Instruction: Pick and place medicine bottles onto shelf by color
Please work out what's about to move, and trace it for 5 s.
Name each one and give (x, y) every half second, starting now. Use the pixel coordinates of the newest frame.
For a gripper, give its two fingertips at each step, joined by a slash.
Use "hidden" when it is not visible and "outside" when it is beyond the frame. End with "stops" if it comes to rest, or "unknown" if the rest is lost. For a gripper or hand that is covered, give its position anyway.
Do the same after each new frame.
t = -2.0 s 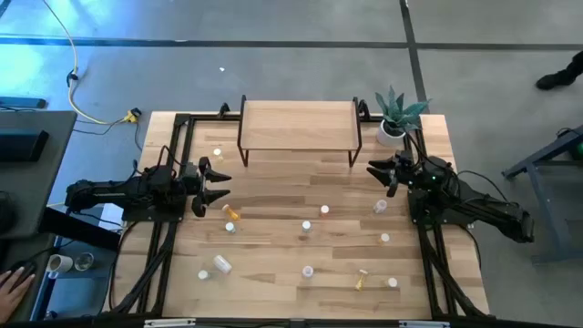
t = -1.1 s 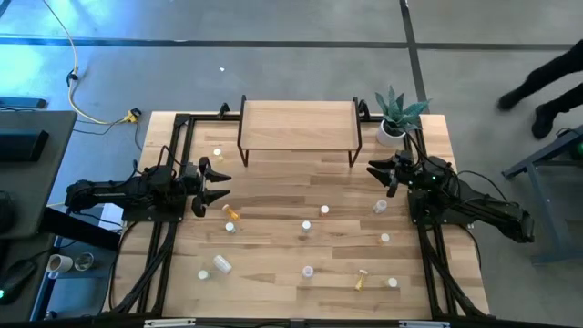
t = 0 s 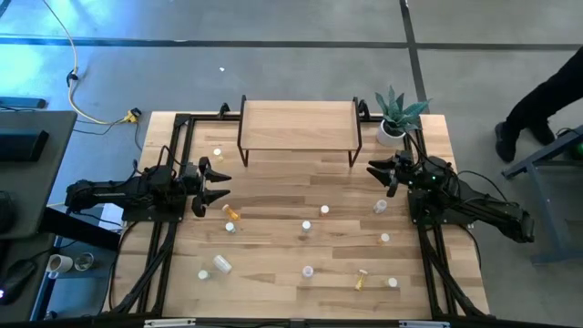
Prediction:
robot's right gripper: (366, 168)/(368, 163) (366, 168)/(368, 163) (366, 168)/(368, 163) (366, 168)/(368, 163) (367, 164)/(369, 160) (368, 162)/(369, 159) (368, 161)/(369, 159) (375, 152)/(374, 149) (383, 151)/(383, 144) (367, 168)/(369, 158) (347, 193)/(347, 182)

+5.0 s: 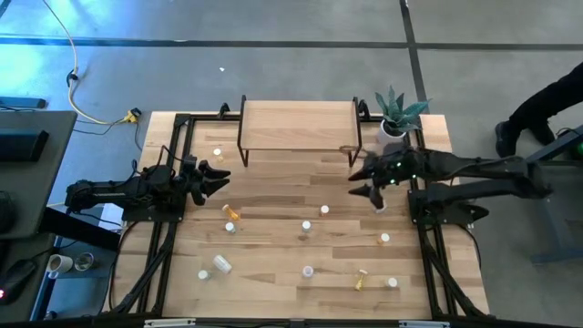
orange medicine bottle with white cap: (324, 211) (324, 211) (324, 211) (324, 211) (324, 211) (324, 211) (322, 208) (314, 185) (315, 132) (322, 87) (326, 89)
robot's left gripper: (231, 174)/(230, 181) (231, 174)/(230, 181) (231, 174)/(230, 181) (231, 174)/(230, 181) (231, 174)/(230, 181) (231, 174)/(230, 181) (231, 174)/(230, 181) (231, 174)/(230, 182) (230, 173)/(230, 182) (224, 158)/(228, 165) (220, 152)/(225, 158)
robot's right gripper: (347, 193)/(347, 182) (333, 208)/(332, 195) (325, 213)/(325, 201) (323, 215)/(322, 203) (322, 216)/(322, 205) (322, 214)/(322, 206) (321, 213)/(321, 207) (305, 188)/(307, 182) (300, 134)/(304, 129) (322, 75)/(327, 71) (320, 94)/(323, 90)

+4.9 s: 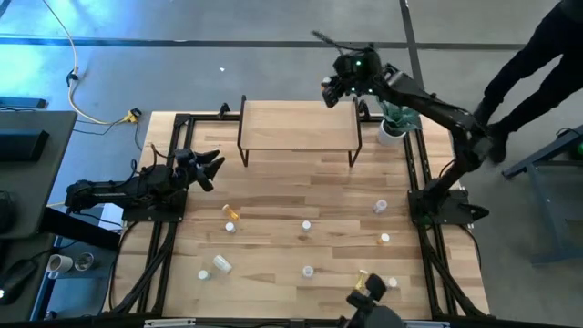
orange medicine bottle with white cap: (326, 86) (323, 105) stops
robot's left gripper: (220, 152)/(225, 158) (220, 151)/(224, 158) (220, 151)/(224, 158) (220, 151)/(224, 158) (220, 151)/(224, 158) (216, 147)/(221, 153) (195, 126)/(202, 134) (191, 111)/(204, 122) (201, 122)/(211, 133) (209, 134)/(216, 145) (214, 143)/(218, 154)
robot's right gripper: (321, 86)/(325, 83) (320, 106)/(324, 102) (317, 110)/(320, 105) (317, 110)/(320, 105) (316, 110)/(321, 103) (313, 94)/(319, 86) (316, 75)/(322, 67) (319, 73)/(325, 64) (331, 63)/(338, 54) (336, 63)/(342, 54) (336, 65)/(343, 55)

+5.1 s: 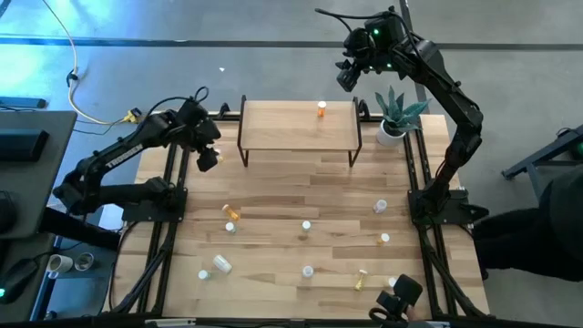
yellow medicine bottle with white cap: (219, 155) (219, 155) hidden hidden hidden hidden hidden hidden hidden (224, 92) (243, 91)
robot's left gripper: (214, 144)/(217, 154) (213, 146)/(217, 155) (216, 146)/(220, 155) (216, 147)/(220, 155) (216, 149)/(219, 154) (216, 149)/(218, 154) (215, 150)/(217, 155) (215, 145)/(217, 150) (212, 123)/(214, 129) (212, 94)/(215, 99) (237, 77)/(241, 83)

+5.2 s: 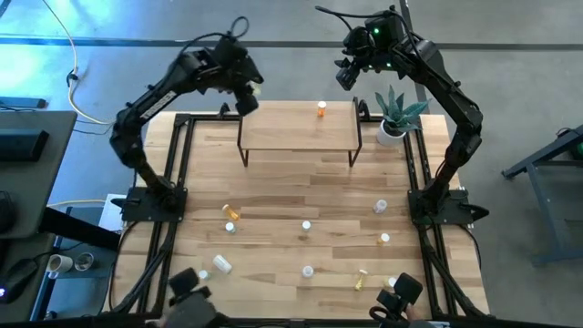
yellow medicine bottle with white cap: (255, 90) hidden hidden hidden hidden hidden hidden (258, 111) stops
robot's left gripper: (250, 85)/(253, 91) (258, 102)/(260, 107) (255, 105)/(258, 111) (254, 106)/(257, 112) (256, 107)/(258, 112) (257, 104)/(261, 113) (255, 99)/(260, 110) (250, 91)/(254, 103) (246, 121)/(250, 132) (247, 143)/(250, 153) (249, 163)/(251, 174)
robot's right gripper: (335, 62)/(342, 53) (335, 62)/(342, 53) (335, 62)/(342, 54) (335, 62)/(342, 54) (336, 64)/(343, 55) (336, 64)/(343, 55) (336, 64)/(343, 55) (338, 75)/(345, 67) (326, 123)/(331, 115) (323, 171)/(328, 163) (318, 210)/(320, 200)

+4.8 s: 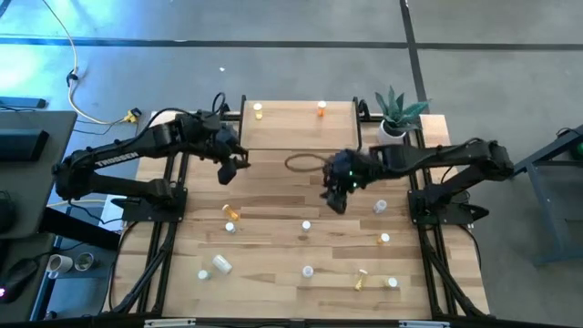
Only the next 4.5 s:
grey medicine bottle with white cap: (306, 227) (306, 227) (306, 227) (306, 227) (306, 227) (306, 227) (306, 227) (304, 223) (292, 206) (288, 153)
robot's left gripper: (248, 155)/(250, 166) (251, 175)/(252, 187) (250, 189)/(250, 201) (250, 188)/(251, 199) (250, 188)/(252, 199) (250, 187)/(252, 198) (250, 185)/(252, 196) (249, 176)/(252, 187) (244, 161)/(248, 173) (240, 148)/(245, 160)
robot's right gripper: (320, 197)/(323, 188) (317, 218)/(319, 208) (311, 222)/(311, 211) (308, 228)/(306, 217) (305, 230)/(303, 217) (305, 232)/(303, 219) (305, 231)/(304, 222) (305, 230)/(304, 223) (292, 212)/(293, 205) (279, 156)/(283, 150)

